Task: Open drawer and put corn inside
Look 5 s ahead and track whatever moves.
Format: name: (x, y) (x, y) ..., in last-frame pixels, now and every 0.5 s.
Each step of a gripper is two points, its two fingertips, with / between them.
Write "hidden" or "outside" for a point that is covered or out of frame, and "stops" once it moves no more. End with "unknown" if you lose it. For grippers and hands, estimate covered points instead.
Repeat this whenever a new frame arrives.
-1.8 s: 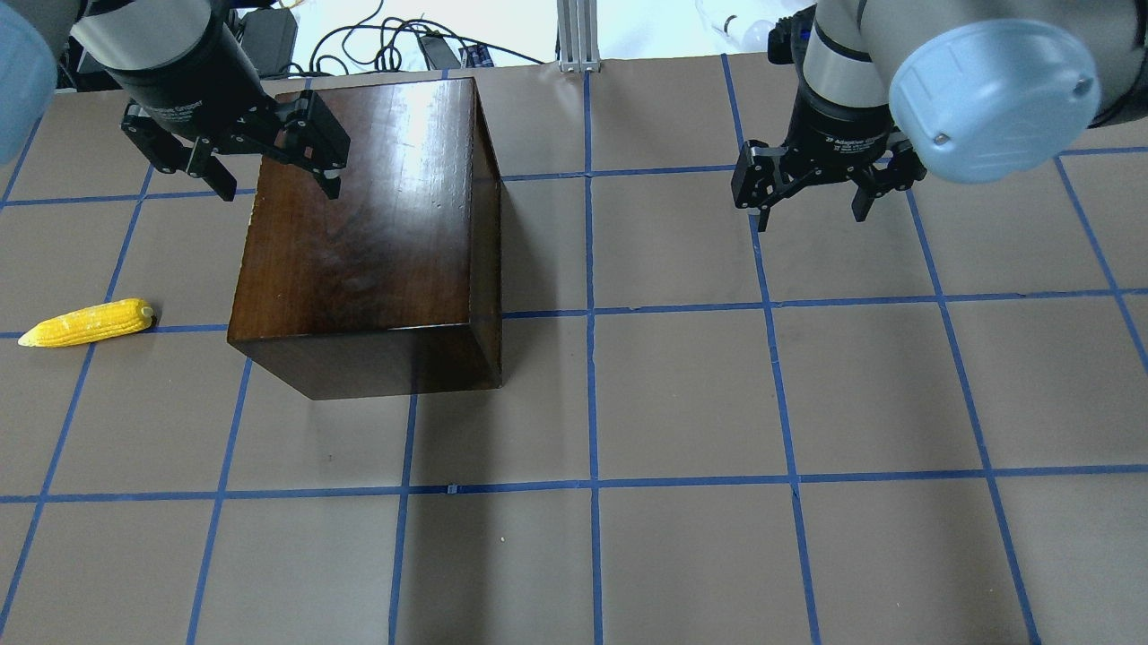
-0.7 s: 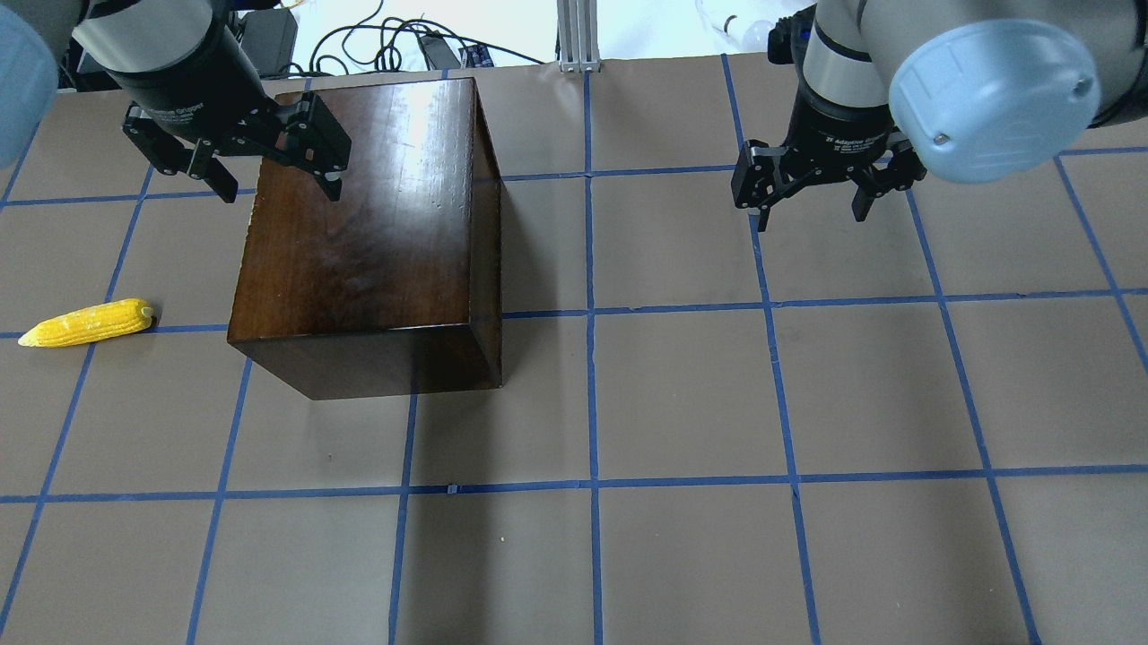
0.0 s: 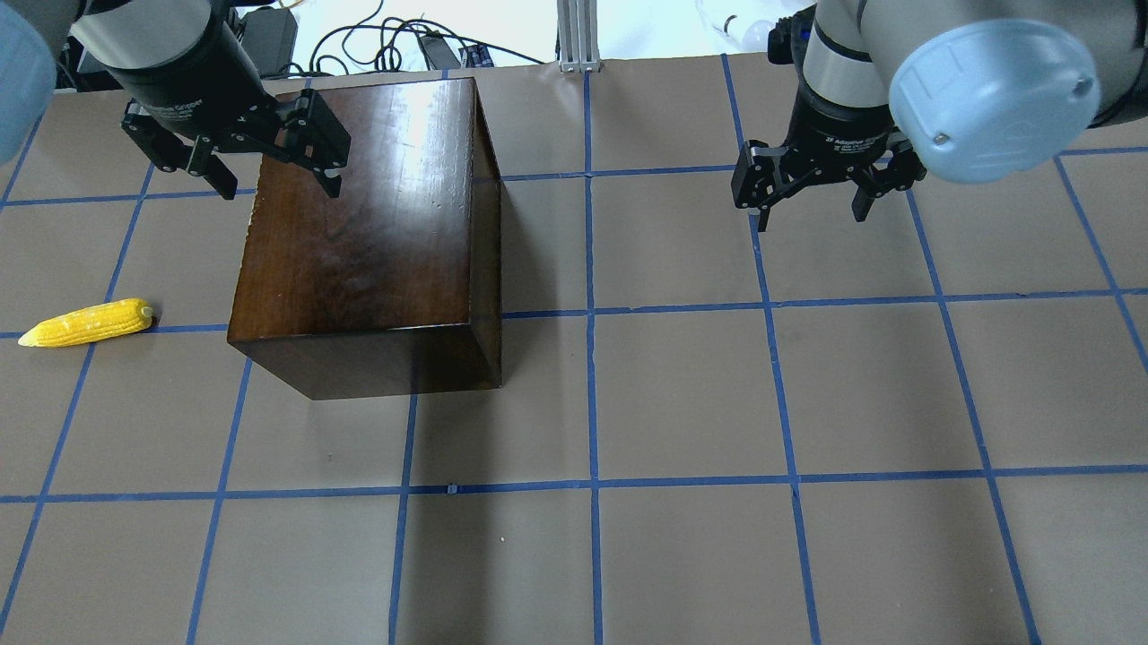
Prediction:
robot's left gripper: (238, 192)/(334, 189) (239, 192)/(334, 190) (229, 190)/(322, 187) (151, 190)/(235, 188) (118, 216)/(187, 208) (126, 232)/(186, 223) (152, 242)/(210, 228) (180, 250)/(234, 232) (200, 248)/(250, 227) (206, 250)/(255, 230) (213, 255)/(260, 236)

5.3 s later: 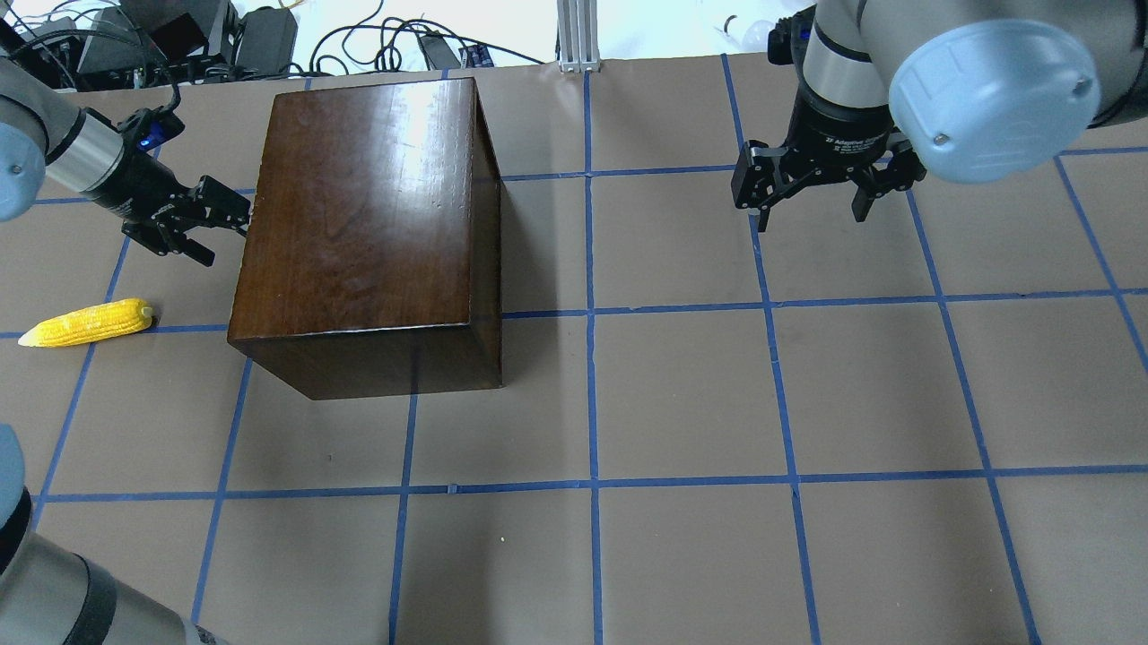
wooden drawer with pale interior: hidden hidden (324, 238) (313, 239) (303, 240) (292, 240) (274, 242) (261, 244) (255, 244) (244, 246) (239, 247)
robot's left gripper: (217, 260)/(264, 240) (219, 260)/(266, 242) (215, 256)/(262, 239) (202, 256)/(252, 241) (185, 255)/(238, 244) (166, 256)/(221, 246) (148, 260)/(202, 249) (134, 263)/(188, 252) (129, 263)/(184, 251) (117, 266)/(171, 253) (111, 266)/(165, 254)

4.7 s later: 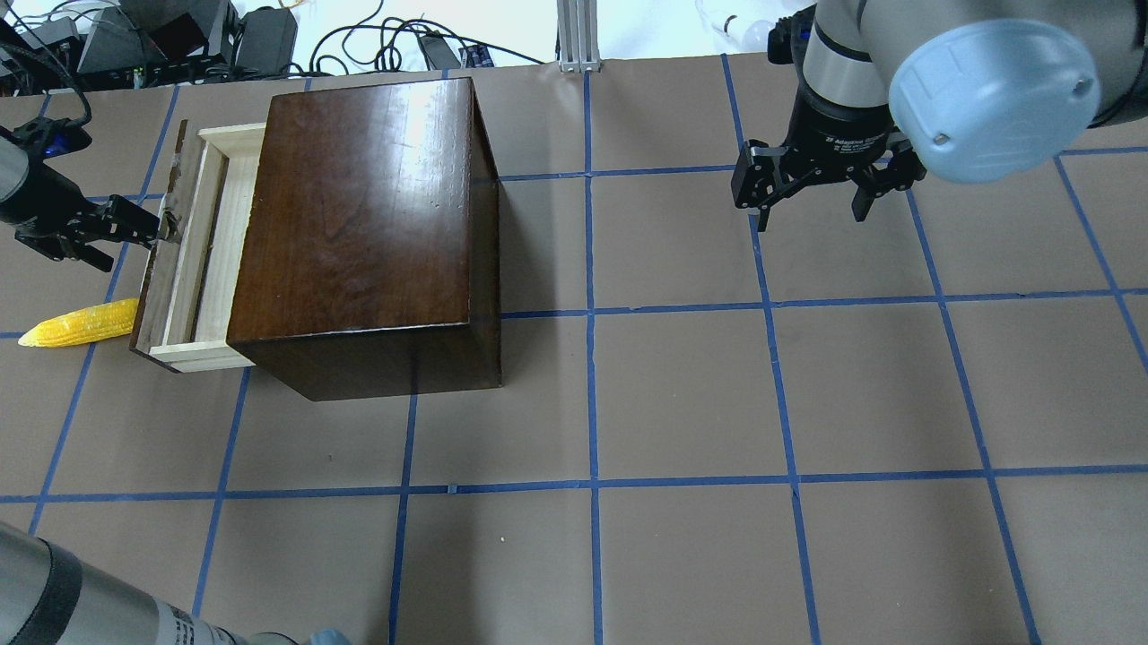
robot's left gripper: (114, 266)/(169, 253) (108, 266)/(164, 253) (90, 257)/(148, 245) (41, 265)/(104, 270) (34, 274)/(90, 289) (21, 283)/(55, 317) (28, 278)/(39, 328) (52, 276)/(46, 331) (79, 280)/(70, 336) (94, 292)/(85, 346) (97, 309)/(89, 362)

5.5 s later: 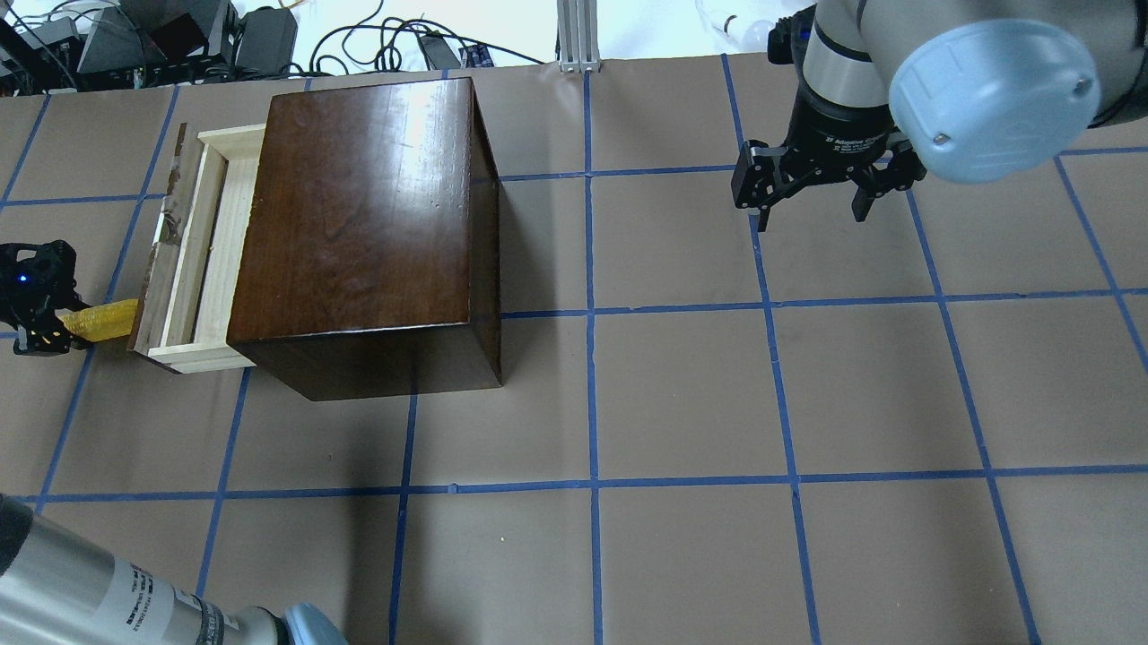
yellow corn cob: (88, 322) (76, 310) (64, 297) (48, 262) (25, 171) (70, 182) (119, 199) (160, 217) (178, 239) (198, 260) (212, 276)
robot's left gripper: (90, 312)/(87, 348) (88, 314)/(87, 337) (82, 311)/(81, 331) (30, 267)/(31, 283) (9, 177)/(16, 193) (63, 148)/(80, 159) (123, 190)/(145, 194) (155, 226)/(176, 225) (173, 252)/(194, 250) (163, 256)/(209, 251) (131, 239)/(207, 231)

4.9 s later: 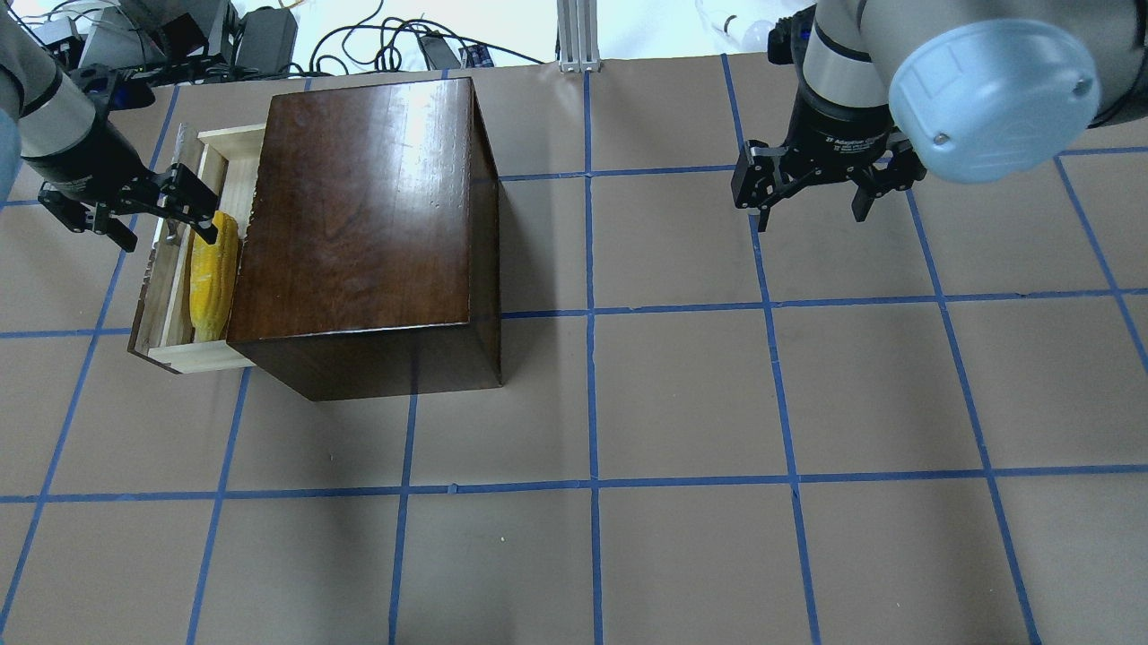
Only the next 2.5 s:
robot's left gripper: (138, 246)/(213, 238) (139, 214)/(220, 207) (225, 214)/(315, 209) (250, 213)/(345, 212) (239, 206)/(337, 205) (231, 207)/(331, 207)

